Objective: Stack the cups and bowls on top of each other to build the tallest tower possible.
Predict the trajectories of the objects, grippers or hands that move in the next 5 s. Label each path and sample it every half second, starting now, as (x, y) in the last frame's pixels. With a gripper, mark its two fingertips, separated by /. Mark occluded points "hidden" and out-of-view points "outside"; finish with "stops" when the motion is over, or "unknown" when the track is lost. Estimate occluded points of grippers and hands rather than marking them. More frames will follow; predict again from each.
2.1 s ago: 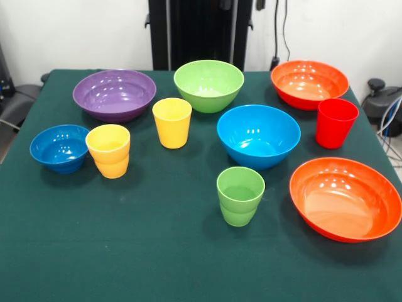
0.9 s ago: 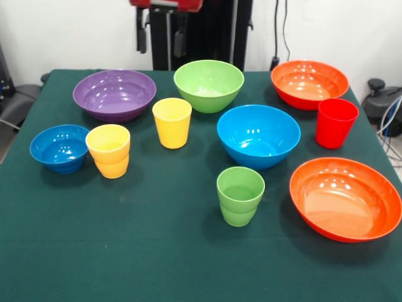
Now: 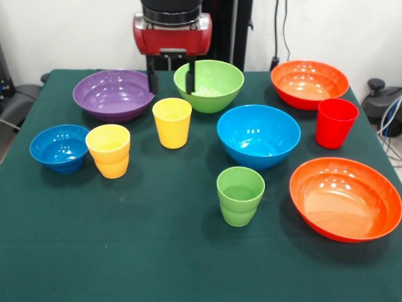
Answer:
gripper: (184, 91)/(158, 91) (198, 100)/(171, 101) (197, 113)/(173, 115) (199, 125)/(177, 128) (206, 131)/(184, 134) (220, 118)/(198, 122) (232, 115)/(209, 120) (234, 120)/(213, 126) (235, 128)/(215, 135) (237, 146)/(218, 152) (235, 149)/(216, 155)

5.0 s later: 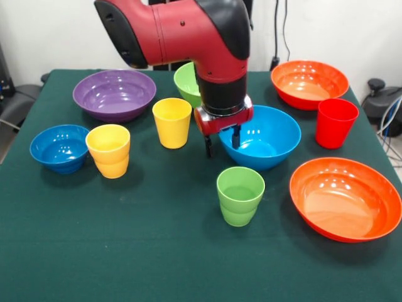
large light blue bowl: (259, 137) (259, 137) (259, 137) (258, 137) (254, 132) (242, 118) (237, 78) (233, 47) (208, 40) (182, 39) (154, 43)
gripper: (235, 149)/(216, 155) (234, 147)/(214, 153) (227, 147)/(216, 151) (225, 150)/(223, 150) (225, 148)/(223, 148) (209, 124)/(209, 124) (199, 69)/(199, 69) (203, 27)/(203, 27) (176, 15)/(176, 15) (157, 7)/(157, 7) (134, 13)/(134, 13)

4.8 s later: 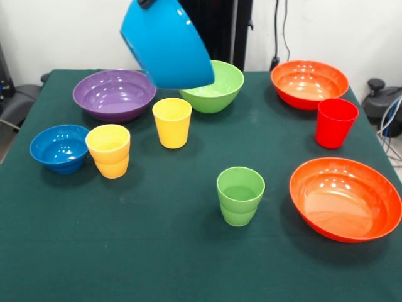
large light blue bowl: (167, 40) (126, 48) (112, 55) (106, 70) (97, 98) (77, 121) (69, 126) (71, 139) (79, 163) (90, 185) (91, 183)
gripper: (151, 8)/(151, 8) (118, 14)/(118, 14) (95, 14)/(95, 14) (98, 21)/(98, 21) (94, 45)/(94, 45) (80, 75)/(80, 75) (73, 82)/(73, 82) (76, 91)/(76, 91) (88, 118)/(88, 118) (99, 149)/(99, 149) (100, 149)/(100, 149)

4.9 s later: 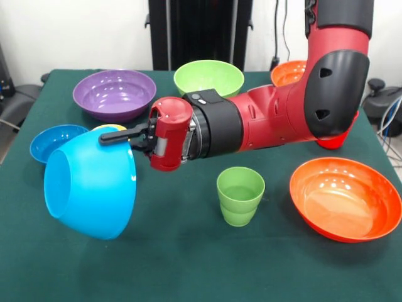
large light blue bowl: (90, 182) (98, 192) (107, 206) (108, 207) (112, 212) (119, 222) (122, 220) (114, 197) (119, 174) (112, 179) (109, 190)
green cup: (240, 196) (240, 196) (240, 196) (240, 197) (241, 198) (244, 203) (243, 203) (235, 208) stops
gripper: (99, 147)/(99, 147) (103, 151)/(103, 151) (115, 172)/(115, 172) (118, 172)/(118, 172) (122, 175)/(122, 175) (129, 185)/(129, 185) (130, 185)/(130, 185) (122, 163)/(122, 163) (129, 137)/(129, 137) (123, 136)/(123, 136) (119, 158)/(119, 158)

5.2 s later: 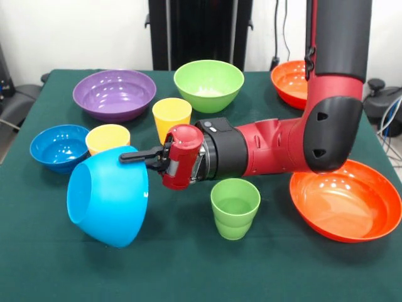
large light blue bowl: (108, 196) (109, 198) (109, 199) (109, 202) (109, 203) (103, 202) (103, 202) (103, 204) (107, 206) (121, 213) (125, 217)
green cup: (235, 208) (237, 212) (238, 215) (240, 220) (242, 222) (241, 220) (241, 220) (241, 220) (244, 221) (258, 227) (266, 231)
gripper: (118, 165)/(118, 165) (120, 168)/(120, 168) (121, 171)/(121, 171) (120, 177)/(120, 177) (122, 180)/(122, 180) (111, 176)/(111, 176) (111, 177)/(111, 177) (112, 182)/(112, 182) (118, 193)/(116, 182) (149, 215)/(142, 193) (153, 221)/(145, 199)

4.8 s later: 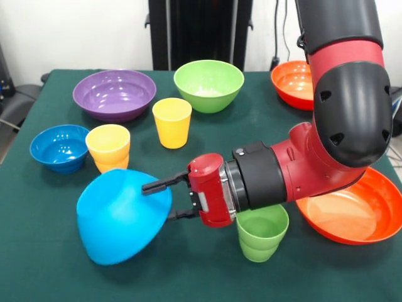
large light blue bowl: (122, 215) (130, 220) (132, 227) (131, 228) (128, 218) stops
green cup: (261, 229) (272, 235) (280, 236) (285, 237) stops
gripper: (151, 219)/(143, 197) (160, 231)/(149, 210) (177, 251)/(162, 234) (191, 243)/(172, 228) (188, 219)/(169, 205) (177, 172)/(158, 160) (171, 142)/(150, 130) (170, 126)/(145, 116) (148, 106)/(123, 100) (131, 99)/(107, 95) (122, 101)/(100, 100)

